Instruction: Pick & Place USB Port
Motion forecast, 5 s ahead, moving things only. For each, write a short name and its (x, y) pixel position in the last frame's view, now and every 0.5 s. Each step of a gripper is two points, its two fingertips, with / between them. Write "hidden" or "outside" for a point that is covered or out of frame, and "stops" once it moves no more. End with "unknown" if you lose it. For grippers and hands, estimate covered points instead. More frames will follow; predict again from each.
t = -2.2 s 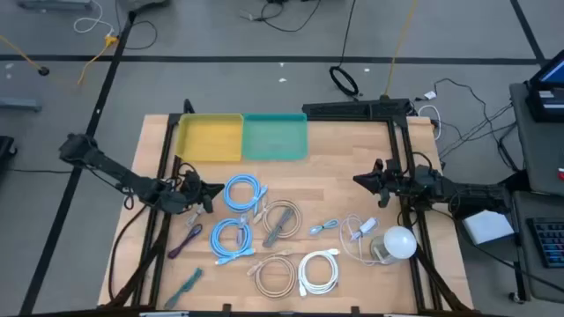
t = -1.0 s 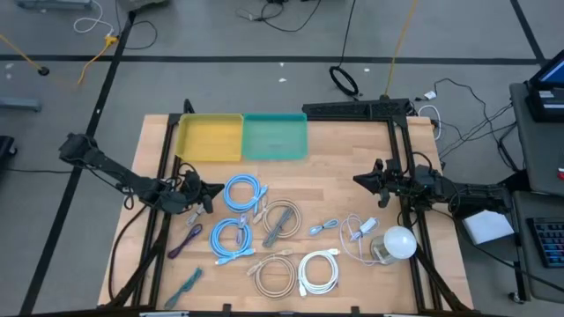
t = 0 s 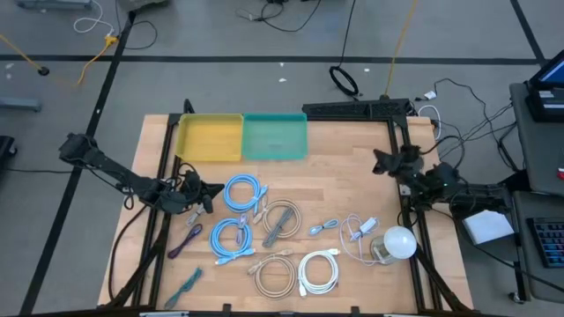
small grey bundled USB cable: (198, 212) (198, 212) (198, 212) (198, 212) (198, 212) (198, 212) (198, 212) (199, 213) (200, 214) hidden (279, 127)
robot's left gripper: (225, 186)/(226, 187) (224, 184)/(225, 185) (212, 155)/(212, 155) (210, 121)/(210, 121) (227, 181)/(227, 182) (194, 213)/(194, 213) (199, 223)/(199, 223) (199, 210)/(204, 217) (201, 211)/(203, 213) (236, 166)/(237, 167) (268, 124)/(269, 125)
robot's right gripper: (372, 152)/(372, 152) (398, 129)/(398, 129) (405, 125)/(405, 125) (404, 125)/(404, 125) (402, 125)/(402, 125) (399, 127)/(399, 127) (394, 129)/(394, 129) (393, 129)/(393, 129) (392, 130)/(392, 130) (385, 133)/(385, 133) (376, 138)/(376, 138)

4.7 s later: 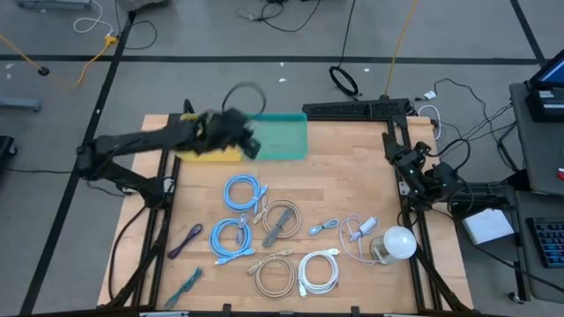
small grey bundled USB cable: hidden (279, 127) hidden (282, 148) stops
coiled blue cable: (243, 193) (243, 193) (243, 193) (243, 193) (243, 193) (243, 193) (242, 199) (233, 187) (221, 141) (219, 133) (220, 139)
small grey bundled USB cable: (241, 231) (241, 231) (241, 231) (241, 231) (241, 231) (241, 231) (240, 232) (231, 240) stops
robot's left gripper: (251, 131)/(252, 132) (280, 130)/(281, 131) (280, 132)/(282, 139) (262, 150)/(266, 159) (221, 186)/(228, 194) (225, 183)/(233, 189) (227, 188)/(232, 192) (215, 175)/(216, 175) (192, 130)/(193, 130) (201, 131)/(202, 131) (203, 135)/(207, 135)
robot's right gripper: (380, 136)/(380, 136) (375, 138)/(375, 138) (373, 140)/(373, 140) (373, 140)/(373, 140) (373, 140)/(373, 140) (372, 140)/(372, 140) (372, 141)/(372, 141) (372, 141)/(372, 141) (368, 143)/(368, 143) stops

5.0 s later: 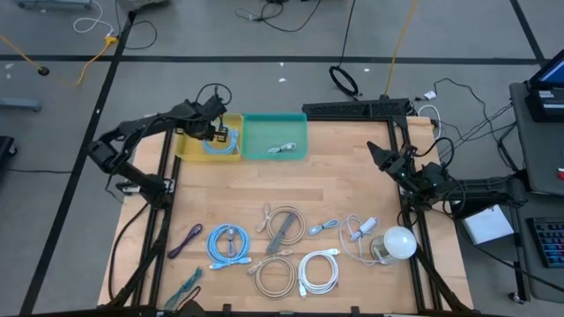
coiled blue cable: (228, 246) (228, 246) (228, 246) (228, 246) (228, 246) (228, 246) (228, 246) (239, 244) stops
robot's left gripper: (203, 135)/(207, 135) (224, 140)/(230, 144) (222, 213)/(227, 218) (226, 260)/(234, 265) (226, 244)/(235, 248) (224, 239)/(232, 243) (229, 245)/(233, 246) (237, 233)/(237, 233) (253, 140)/(253, 140) (270, 138)/(270, 138) (268, 132)/(268, 132)
robot's right gripper: (366, 145)/(366, 145) (367, 144)/(367, 144) (368, 143)/(368, 143) (362, 157)/(362, 157) (363, 160)/(363, 160) (366, 164)/(366, 164) stops

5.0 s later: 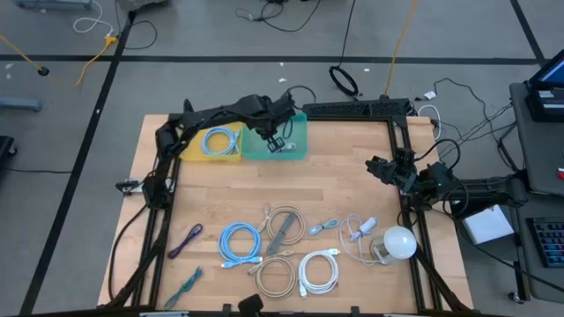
small light blue bundled USB cable: (323, 226) (323, 226) (323, 226) hidden (321, 226) (318, 226) (313, 225) (263, 172) (242, 141) hidden hidden
robot's left gripper: (268, 132)/(268, 132) (264, 125)/(266, 130) (278, 144)/(283, 150) (242, 181)/(249, 188) (247, 223)/(254, 228) (250, 230)/(257, 235) (250, 229)/(257, 234) (231, 216)/(237, 219) (214, 201)/(215, 201) (212, 197)/(212, 198) (211, 198)/(212, 198)
robot's right gripper: (364, 165)/(364, 165) (364, 170)/(363, 169) (341, 180)/(340, 171) (321, 233)/(316, 224) (318, 231)/(313, 223) (326, 228)/(321, 220) (314, 221)/(314, 220) (267, 168)/(267, 167) (250, 143)/(250, 142) (280, 135)/(280, 134) (281, 139)/(283, 130)

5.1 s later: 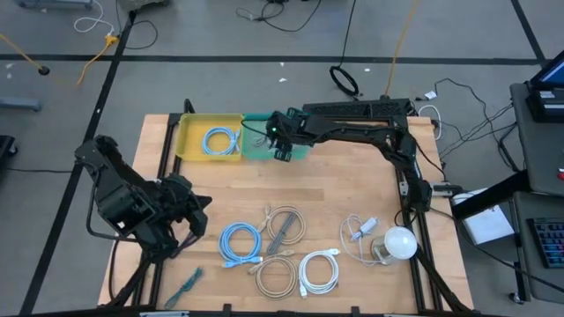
coiled blue cable: (240, 244) (240, 244) (240, 244) (240, 246) (236, 238) (223, 184) (214, 126) (221, 131) (218, 136) stops
robot's left gripper: (211, 198)/(212, 199) (203, 228)/(206, 232) (223, 220)/(234, 227) (229, 232)/(239, 240) (224, 232)/(226, 233) (204, 167)/(207, 167) (193, 120)/(195, 120) (204, 126)/(205, 127) (199, 129)/(201, 129) (195, 129)/(201, 131) (196, 134)/(202, 136)
robot's right gripper: (280, 138)/(283, 128) (292, 156)/(296, 142) (313, 196)/(317, 182) (319, 227)/(320, 211) (322, 221)/(323, 205) (320, 218)/(322, 201) (318, 213)/(321, 197) (317, 214)/(321, 199) stops

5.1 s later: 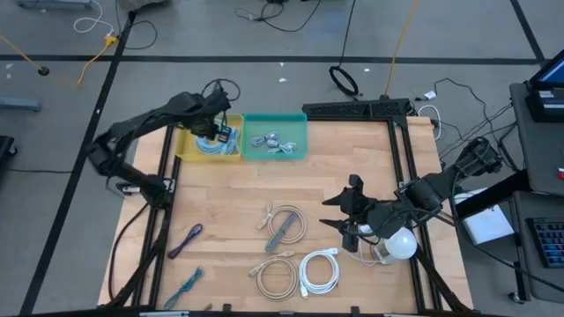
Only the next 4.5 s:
coiled white cable: (318, 272) (318, 272) (318, 272) (318, 272) (323, 270) (322, 247) (326, 233) (324, 231) (318, 222) (308, 214)
robot's left gripper: (206, 135)/(210, 137) (253, 182)/(254, 183) (279, 244)/(282, 248) (287, 247)/(290, 252) (287, 247)/(290, 251) (279, 238)/(283, 240) (306, 216)/(310, 217) (301, 221)/(306, 223) (305, 218)/(309, 220) (302, 216)/(303, 217)
robot's right gripper: (320, 220)/(323, 205) (338, 243)/(337, 228) (332, 250)/(332, 237) (327, 260)/(326, 248) (325, 255)/(325, 253) (326, 225)/(327, 222) (333, 210)/(334, 208) (330, 211)/(330, 208) (323, 198)/(324, 196) (316, 206)/(317, 198)

